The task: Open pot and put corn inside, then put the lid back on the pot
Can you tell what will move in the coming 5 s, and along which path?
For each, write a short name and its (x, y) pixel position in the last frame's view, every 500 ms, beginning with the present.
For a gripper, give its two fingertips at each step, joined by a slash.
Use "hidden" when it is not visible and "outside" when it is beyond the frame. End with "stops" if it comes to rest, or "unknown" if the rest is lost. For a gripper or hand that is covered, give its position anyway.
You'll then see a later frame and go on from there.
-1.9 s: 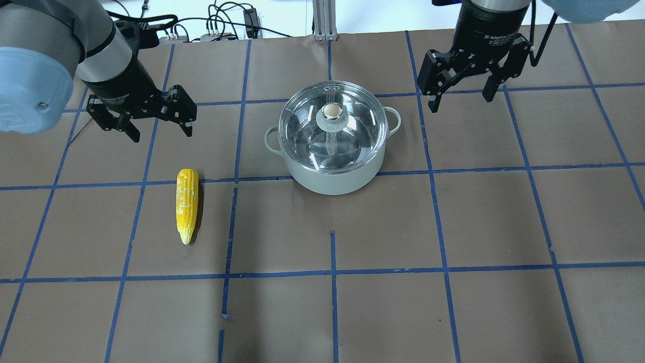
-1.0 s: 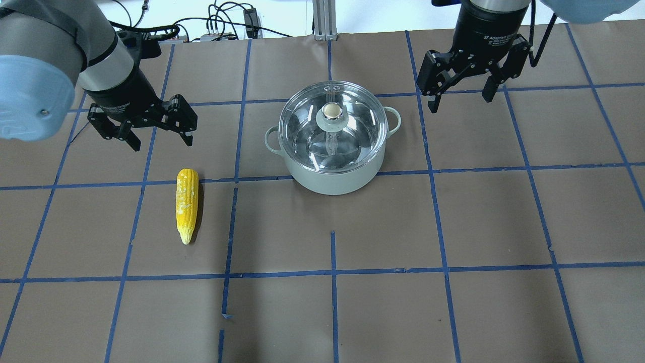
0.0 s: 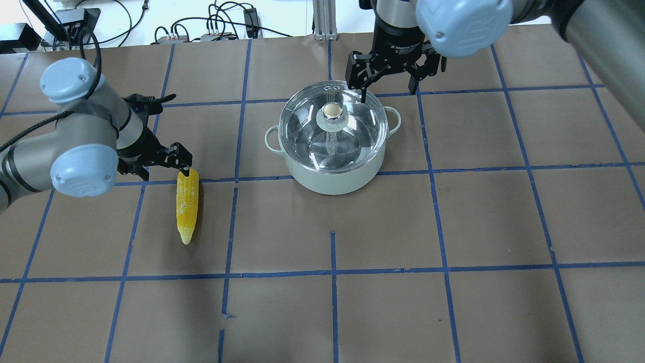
yellow corn cob: (186, 206) (186, 206) (186, 206) (186, 206) (177, 196) (169, 182) (193, 168) (244, 155) (294, 142) (322, 136) (330, 136)
glass pot lid with knob: (333, 126) (333, 126) (333, 126) (333, 126) (333, 126) (338, 122) (367, 114) (414, 106) (460, 97) (483, 93) (483, 93)
robot's left gripper: (149, 177)/(186, 173) (161, 193)/(196, 186) (166, 199)/(199, 190) (179, 192)/(194, 188) (165, 176)/(180, 172) (163, 161)/(174, 159) (164, 152)/(175, 149) (218, 138)/(229, 135) (286, 127)/(295, 125) (320, 108)/(329, 106) (321, 112)/(338, 107)
robot's right gripper: (365, 100)/(410, 93) (338, 107)/(381, 100) (325, 110)/(365, 105) (318, 116)/(355, 111) (323, 119)/(349, 116) (327, 117)/(349, 114) (354, 97)/(377, 94) (427, 81)/(449, 79) (472, 80)/(493, 78) stops

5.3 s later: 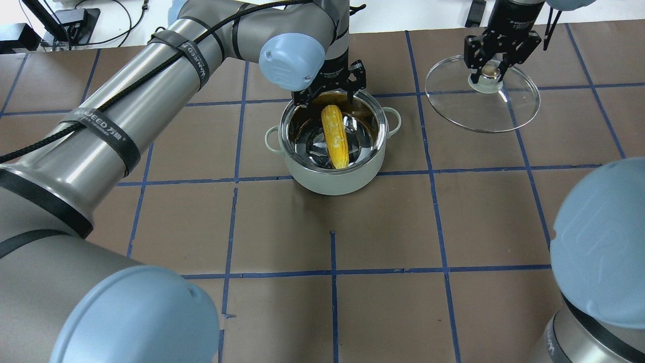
glass pot lid with knob: (483, 93) (459, 89) (417, 93) (359, 112) (334, 124) stops
robot's left gripper: (311, 111)/(344, 102) (283, 99)/(323, 95) (207, 112)/(250, 109) (160, 144)/(207, 141) (155, 143)/(203, 140) (157, 132)/(206, 126) (156, 130)/(205, 125) (156, 138)/(206, 132) (157, 146)/(207, 141) stops
robot's right gripper: (475, 80)/(497, 78) (470, 74)/(492, 72) (409, 79)/(433, 76) (337, 101)/(361, 99) (324, 115)/(346, 111) stops

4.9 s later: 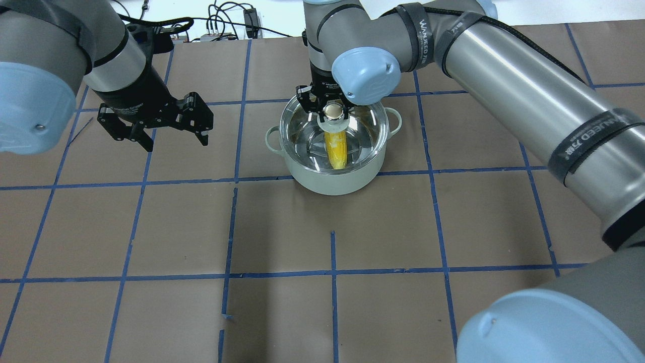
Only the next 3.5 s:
robot's right gripper: (324, 119)/(346, 116) (331, 97)/(372, 94) (393, 80)/(438, 77) (452, 88)/(505, 87) (448, 121)/(500, 118) (439, 123)/(491, 116) (440, 121)/(492, 114) (439, 115)/(492, 109)

